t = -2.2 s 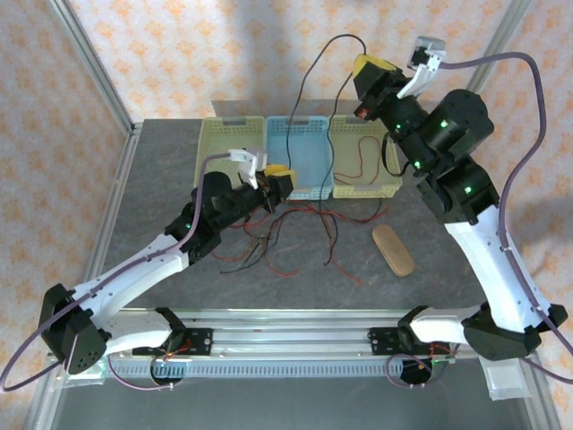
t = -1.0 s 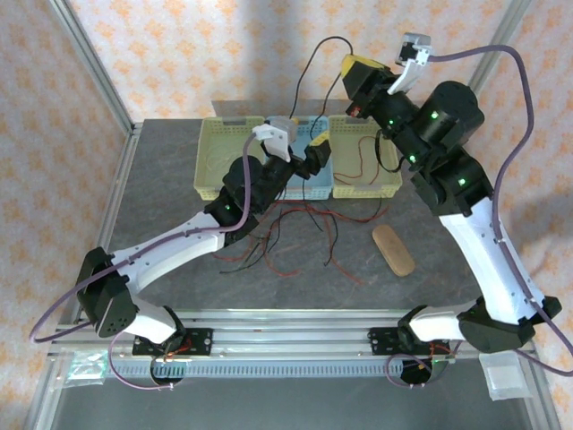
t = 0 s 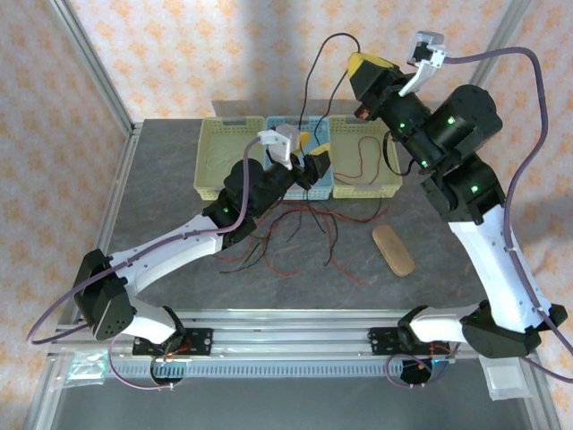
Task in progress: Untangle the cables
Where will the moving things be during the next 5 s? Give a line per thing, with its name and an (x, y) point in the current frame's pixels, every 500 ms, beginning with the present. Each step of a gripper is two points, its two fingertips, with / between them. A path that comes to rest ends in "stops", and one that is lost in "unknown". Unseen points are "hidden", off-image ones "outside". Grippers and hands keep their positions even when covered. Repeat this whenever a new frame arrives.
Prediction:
long black cable: (320, 133) (324, 131) (329, 129) (329, 132) (318, 140) (302, 148) (289, 143) (300, 121) (302, 136) (299, 142) (297, 143)
robot's left gripper: (309, 134)/(327, 144) (311, 135)/(323, 141) (322, 143)/(331, 148) (327, 145)/(329, 146) (325, 144)/(325, 144) (286, 127)/(286, 127) (283, 96)/(284, 96) (293, 76)/(294, 76) (300, 98)/(300, 98) (290, 115)/(292, 115) (280, 133)/(291, 129)
robot's right gripper: (354, 57)/(354, 57) (359, 56)/(359, 56) (360, 54)/(360, 54) (358, 55)/(358, 55) (381, 57)/(381, 57) (342, 151)/(342, 151) (310, 167)/(310, 167) (312, 140)/(312, 140) (311, 151)/(311, 151) (314, 159)/(314, 159) (316, 152)/(316, 152)

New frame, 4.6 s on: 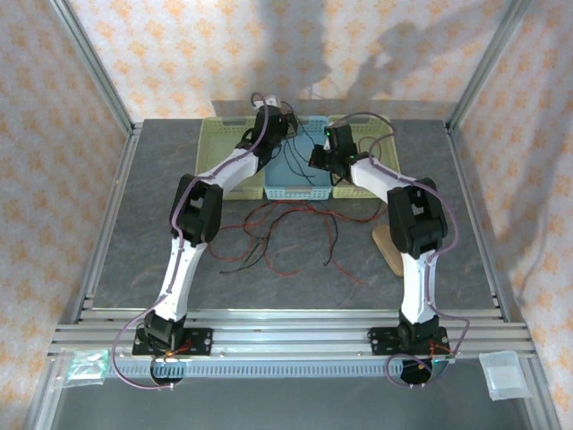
long black cable: (298, 143) (297, 143) (300, 148) (301, 154) (296, 157) stops
robot's left gripper: (287, 120)/(292, 118) (277, 131)/(291, 127) (262, 141)/(282, 143) (263, 140)/(284, 145) (248, 132)/(272, 133) (228, 156)/(261, 156) (233, 178)/(266, 180) (264, 206)/(295, 209) (238, 228)/(258, 222) (239, 222)/(253, 220) (239, 222)/(249, 222)
robot's right gripper: (314, 157)/(314, 157) (317, 148)/(317, 148) (322, 136)/(322, 136) (326, 132)/(326, 132) (306, 161)/(306, 161) (301, 161)/(312, 161) (308, 138)/(330, 139) (338, 200)/(353, 201) (318, 225)/(330, 225) (317, 203)/(328, 203) (319, 203)/(330, 203)

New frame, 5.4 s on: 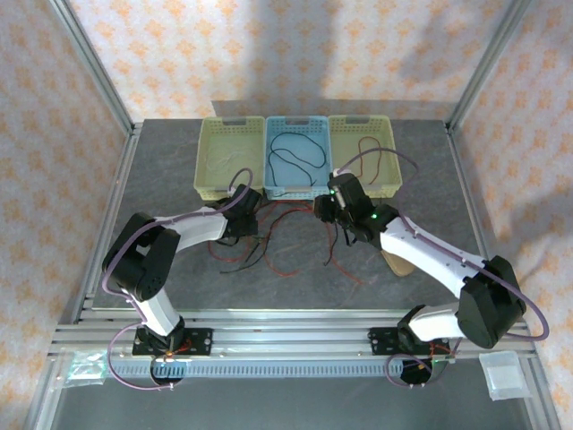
short black cable: (294, 223) (293, 219) (291, 206) (294, 191) (295, 191) (295, 191) (295, 191) (297, 192) (306, 197) (304, 195) (306, 185)
long red cable: (278, 236) (278, 232) (278, 215) (278, 200) (280, 201) (282, 202) (282, 202) (284, 203) (300, 209) (298, 207) (289, 197)
red cable: (307, 229) (306, 232) (299, 244) stops
black cable: (295, 231) (294, 234) (286, 247) stops
robot's left gripper: (242, 225)/(247, 225) (248, 216)/(249, 216) (245, 183)/(245, 183) (255, 159)/(255, 159) (262, 159)/(263, 159) (264, 160)/(264, 160) (265, 161)/(265, 161) (265, 161)/(265, 161) (252, 169)/(274, 174) (277, 192)/(292, 198) (289, 194)/(290, 195)
robot's right gripper: (320, 203)/(330, 203) (325, 197)/(336, 197) (319, 173)/(340, 174) (298, 170)/(313, 167) (274, 193)/(285, 184) (265, 196)/(275, 184) (266, 206)/(271, 199) (270, 199)/(270, 199) (293, 172)/(293, 172) (290, 166)/(291, 166) (297, 160)/(297, 160)

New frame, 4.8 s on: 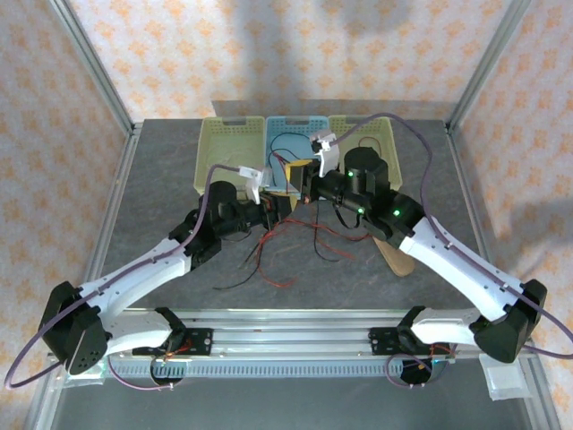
short black cable: (303, 195) (312, 166) (332, 110) (386, 86) (489, 57) (407, 107) (367, 81) (313, 79) (298, 129) (297, 150) (298, 156)
long red cable: (297, 208) (273, 176) (228, 128) (180, 110) (126, 138) (130, 124) (100, 107) (112, 121) (112, 123) (125, 136) (134, 139)
robot's left gripper: (295, 198)/(296, 198) (253, 134)/(253, 134) (157, 83)/(158, 83) (48, 90)/(49, 90) (46, 98)/(47, 98) (71, 51)/(71, 51) (28, 4)/(29, 4) (37, 28)/(37, 28) (56, 46)/(56, 46) (70, 55)/(70, 54) (82, 58)/(82, 58)
robot's right gripper: (288, 167)/(288, 167) (336, 115)/(336, 115) (418, 66)/(419, 66) (499, 67)/(499, 67) (526, 65)/(526, 65) (481, 37)/(481, 37) (381, 5)/(381, 5) outside (297, 78)/(297, 78) (309, 127)/(309, 127) (305, 167)/(307, 167)

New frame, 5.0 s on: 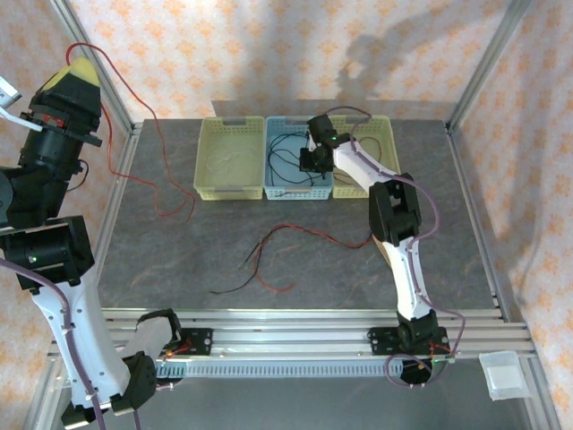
long red cable: (134, 139) (140, 142) (166, 142) (199, 141) (206, 131) (211, 125) (215, 124) (218, 125) (215, 125) (214, 122) (256, 112)
robot's left gripper: (82, 58)/(82, 58) (91, 60)/(91, 60) (118, 62)/(118, 62) (205, 55)/(205, 55) (191, 33)/(191, 34) (192, 31)/(192, 31) (194, 32)/(194, 33) (191, 33)/(191, 33) (187, 34)/(187, 34) (185, 33)/(185, 33) (173, 37)/(185, 40)
robot's right gripper: (305, 167)/(306, 167) (295, 146)/(316, 147) (294, 116)/(318, 114) (258, 142)/(275, 120) (245, 151)/(260, 123) (225, 164)/(233, 138) (220, 163)/(225, 135) (210, 176)/(218, 149) (200, 173)/(212, 150) (207, 159)/(213, 152) (223, 151)/(223, 150)

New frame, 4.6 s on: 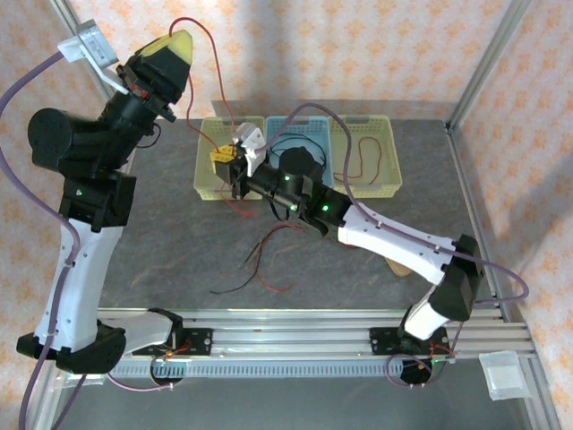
long red cable: (214, 122) (266, 110) (318, 97) (370, 85) (360, 117) (352, 144) (352, 151) stops
robot's left gripper: (183, 33)/(183, 33) (176, 46)/(196, 50) (185, 96)/(217, 92) (198, 120)/(228, 117) (204, 132)/(232, 130) (219, 140)/(249, 140) (222, 142)/(252, 142) (227, 143)/(257, 144) (249, 157)/(280, 159) (281, 181)/(309, 185) (272, 191)/(301, 193)
robot's right gripper: (212, 156)/(213, 154) (228, 143)/(229, 143) (310, 63)/(311, 63) (359, 80)/(360, 80) (356, 116)/(357, 115) (348, 137)/(349, 137) (350, 146)/(351, 146) (347, 146)/(359, 150) (345, 139)/(369, 148) (346, 131)/(350, 133) (335, 141)/(335, 141)

